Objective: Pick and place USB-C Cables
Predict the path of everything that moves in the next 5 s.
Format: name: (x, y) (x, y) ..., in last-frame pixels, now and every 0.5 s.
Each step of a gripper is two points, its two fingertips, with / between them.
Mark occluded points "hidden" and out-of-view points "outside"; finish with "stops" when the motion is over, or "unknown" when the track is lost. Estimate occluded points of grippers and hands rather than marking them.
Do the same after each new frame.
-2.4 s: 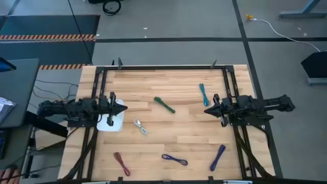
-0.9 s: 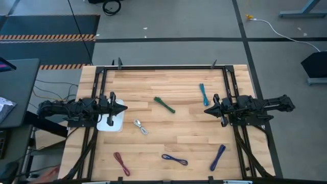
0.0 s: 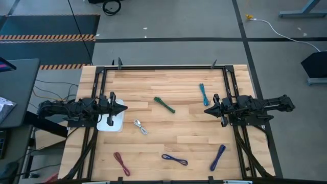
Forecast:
robot's right gripper: (204, 111)/(204, 111) (204, 111)/(204, 111) (204, 111)/(204, 111) (204, 109)/(204, 109) (209, 102)/(209, 102) (218, 95)/(218, 95) (209, 86)/(210, 83) (187, 86)/(189, 83) (165, 92)/(167, 88) (158, 93)/(160, 89) (163, 102)/(164, 98)

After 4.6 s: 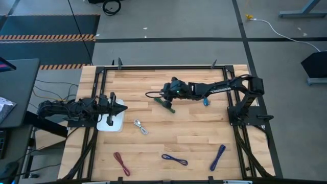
green cable: (165, 105) (165, 105) (165, 105) (163, 106) (145, 107) (138, 110) (137, 108) (136, 107) (136, 107) (137, 107) (136, 105)
robot's left gripper: (128, 108)/(128, 108) (128, 108)/(128, 109) (128, 108)/(128, 109) (128, 108)/(128, 109) (128, 107)/(128, 108) (128, 106)/(128, 109) (127, 101)/(127, 111) (129, 101)/(128, 111) (132, 99)/(132, 109) (132, 103)/(132, 104) (133, 101)/(133, 102)
robot's right gripper: (160, 94)/(161, 91) (163, 104)/(164, 101) (165, 108)/(167, 105) (165, 107)/(165, 106) (147, 107)/(147, 107) (142, 111)/(142, 110) (140, 108)/(140, 107) (140, 109)/(140, 108) (141, 109)/(141, 108) (141, 110)/(142, 108) (144, 110)/(144, 106)

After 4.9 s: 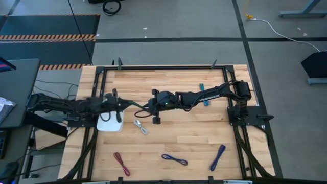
green cable: (138, 105) (128, 102) (118, 107) (114, 111) (117, 109) (118, 109) (118, 109) (118, 110) (116, 114) (114, 117) (114, 117)
robot's left gripper: (133, 102)/(134, 103) (122, 97)/(123, 97) (107, 101)/(107, 101) (109, 106)/(110, 107) (108, 103)/(112, 108) (120, 91)/(123, 97) (125, 91)/(128, 97) (128, 90)/(130, 95) (127, 90)/(129, 95) (130, 106)/(131, 112) (134, 117)/(133, 123)
robot's right gripper: (143, 111)/(143, 107) (152, 114)/(152, 108) (160, 118)/(160, 112) (160, 118)/(160, 112) (160, 119)/(160, 113) (158, 118)/(158, 113) (159, 118)/(159, 113) (161, 122)/(161, 116) (162, 124)/(162, 118) stops

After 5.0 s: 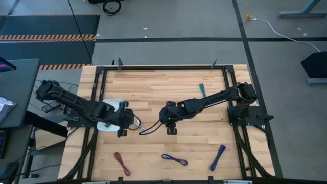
white cable: (141, 127) (141, 127) hidden hidden hidden hidden hidden hidden (114, 113) stops
robot's left gripper: (134, 117)/(133, 123) (140, 122)/(139, 127) (141, 122)/(139, 127) (138, 120)/(138, 121) (132, 110)/(132, 110) (112, 108)/(113, 109) (111, 110)/(113, 113) (115, 111)/(118, 117) (126, 124)/(126, 131) (121, 138)/(119, 145) (121, 146)/(119, 153)

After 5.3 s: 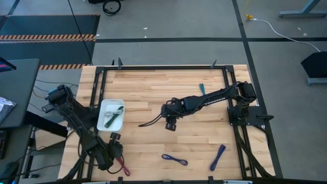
red cable: (122, 164) (122, 164) (122, 164) (121, 164) (121, 163) (123, 159) (125, 139) (117, 119) (113, 114) (111, 113) (111, 113)
robot's left gripper: (120, 149)/(118, 155) (124, 156)/(122, 163) (121, 161)/(119, 167) (121, 161)/(119, 167) (121, 160)/(119, 164) (121, 158)/(121, 158) (125, 141)/(125, 142) (114, 117)/(114, 117) (108, 113)/(109, 113) (107, 112)/(109, 114) (109, 112)/(113, 116)
robot's right gripper: (167, 119)/(168, 114) (175, 130)/(176, 124) (176, 132)/(177, 126) (178, 143)/(178, 137) (179, 150)/(180, 144) stops

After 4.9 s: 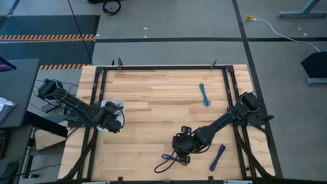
dark blue cable: (175, 159) (175, 159) (175, 159) (175, 159) (175, 158) (176, 156) (176, 151) (171, 135) (169, 126) (167, 127) (163, 131)
robot's left gripper: (108, 112)/(112, 116) (126, 111)/(129, 116) (137, 122)/(138, 129) (141, 129)/(142, 135) (145, 133)/(146, 139) (148, 136)/(149, 142) (148, 140)/(149, 146) (151, 132)/(152, 138) (156, 124)/(157, 132) (163, 127)/(162, 135) (155, 131)/(154, 139)
robot's right gripper: (178, 149)/(179, 143) (177, 154)/(177, 148) (179, 160)/(179, 154) (178, 164)/(179, 158) (180, 162)/(180, 156) (181, 158)/(182, 155) (180, 151)/(181, 151) (174, 136)/(175, 135) (173, 123)/(173, 123) (172, 128)/(172, 127) (166, 132)/(166, 132)

